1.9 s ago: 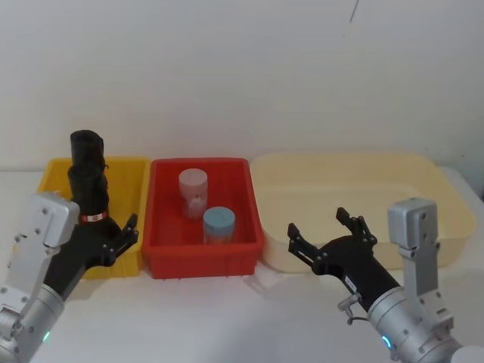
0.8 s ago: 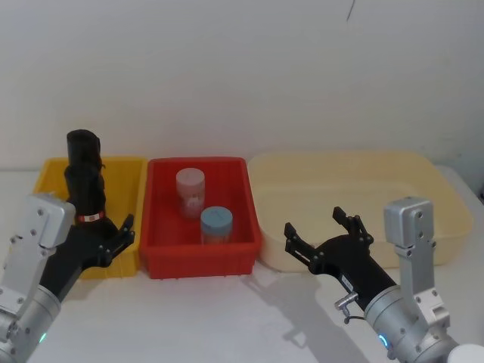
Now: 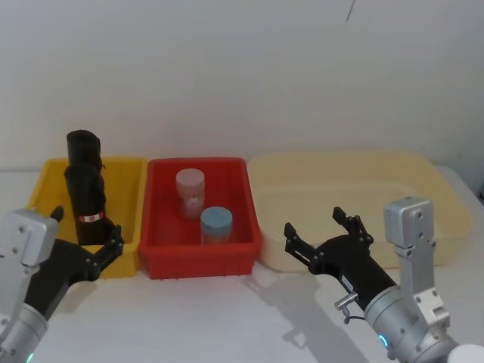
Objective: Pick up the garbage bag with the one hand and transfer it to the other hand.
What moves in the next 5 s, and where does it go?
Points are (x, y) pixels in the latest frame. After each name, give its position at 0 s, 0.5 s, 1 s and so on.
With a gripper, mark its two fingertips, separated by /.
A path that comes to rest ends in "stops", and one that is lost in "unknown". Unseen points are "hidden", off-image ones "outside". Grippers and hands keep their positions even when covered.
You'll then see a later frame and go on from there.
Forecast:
black garbage bag roll: (90, 211) (90, 211) (90, 211) (90, 211) (90, 211) (92, 210) (95, 205) (99, 194) (102, 184) (140, 157) (199, 156)
robot's left gripper: (67, 206)/(122, 227) (46, 208)/(102, 224) (41, 204)/(95, 216) (47, 192)/(98, 202) (51, 179)/(101, 189) (72, 178)/(117, 189) (86, 177)/(117, 185) (86, 167)/(109, 173) (92, 146)/(113, 153) (134, 118)/(153, 127) (200, 118)/(215, 128)

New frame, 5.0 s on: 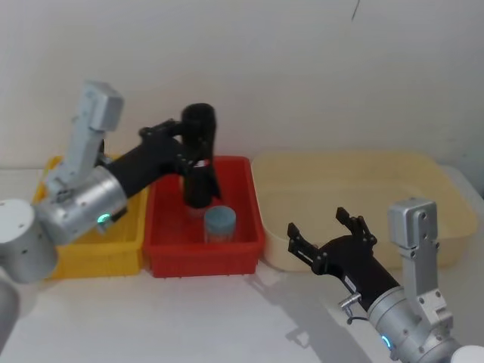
black garbage bag roll: (199, 156) (240, 157) (260, 155) (281, 154) (284, 154) (285, 154) (286, 154) (286, 154) (285, 154) (284, 154) (295, 156)
robot's left gripper: (200, 118)/(215, 128) (241, 119)/(254, 129) (265, 118)/(278, 128) (285, 115)/(298, 127) (291, 115)/(303, 127) (292, 115)/(305, 128) (293, 115)/(306, 127) (293, 115)/(306, 127) (293, 115)/(306, 127) (293, 115)/(306, 127) (291, 112)/(309, 130)
robot's right gripper: (287, 223)/(334, 206) (287, 223)/(334, 206) (287, 223)/(334, 206) (288, 222)/(335, 205) (289, 210)/(338, 192) (275, 203)/(323, 184) (262, 199)/(309, 179) (259, 189)/(305, 170) (252, 185)/(298, 167) (257, 178)/(286, 166) (261, 173)/(286, 164)

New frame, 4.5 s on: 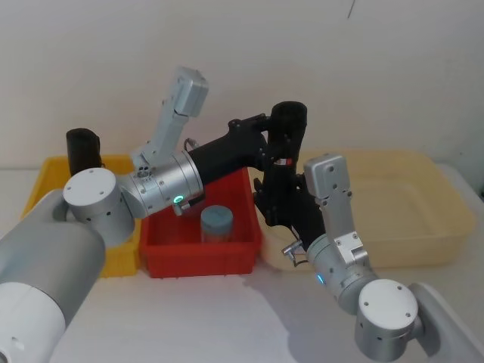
black garbage bag roll: (284, 154) (295, 156) (306, 157) (329, 149) (350, 158) (366, 164) (372, 162) (371, 164) stops
robot's left gripper: (293, 115)/(306, 127) (291, 112)/(309, 130) (284, 107)/(314, 136) (284, 107)/(314, 136) (284, 107)/(314, 136) (282, 106)/(313, 135) (256, 98)/(291, 128) (213, 96)/(253, 126) (153, 102)/(202, 130) (78, 113)/(137, 137) (9, 124)/(78, 146)
robot's right gripper: (257, 178)/(286, 166) (261, 173)/(286, 164) (274, 169)/(299, 162) (307, 150)/(332, 147) (338, 133)/(363, 133) (356, 133)/(399, 130) (361, 125)/(407, 117) (329, 145)/(375, 130) (291, 177)/(334, 158) (270, 190)/(312, 169) (243, 196)/(283, 171)

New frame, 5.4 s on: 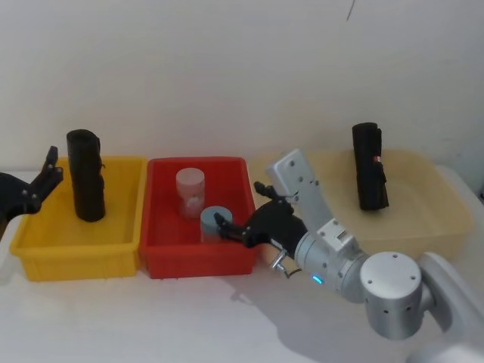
jar with blue lid: (217, 228) (217, 228) (217, 228) (217, 228) (217, 228) (218, 228) (219, 229) (221, 231) (218, 227) (225, 198) (255, 157)
robot's left gripper: outside/(58, 148) outside/(49, 149) stops
robot's right gripper: (215, 214)/(253, 183) (197, 232)/(232, 197) (191, 232)/(226, 199) (187, 226)/(223, 197) (188, 218)/(224, 192) (195, 216)/(231, 191) (198, 220)/(233, 194) (193, 228)/(225, 203) (197, 219)/(221, 203) (200, 186)/(225, 173) (234, 129)/(262, 120)

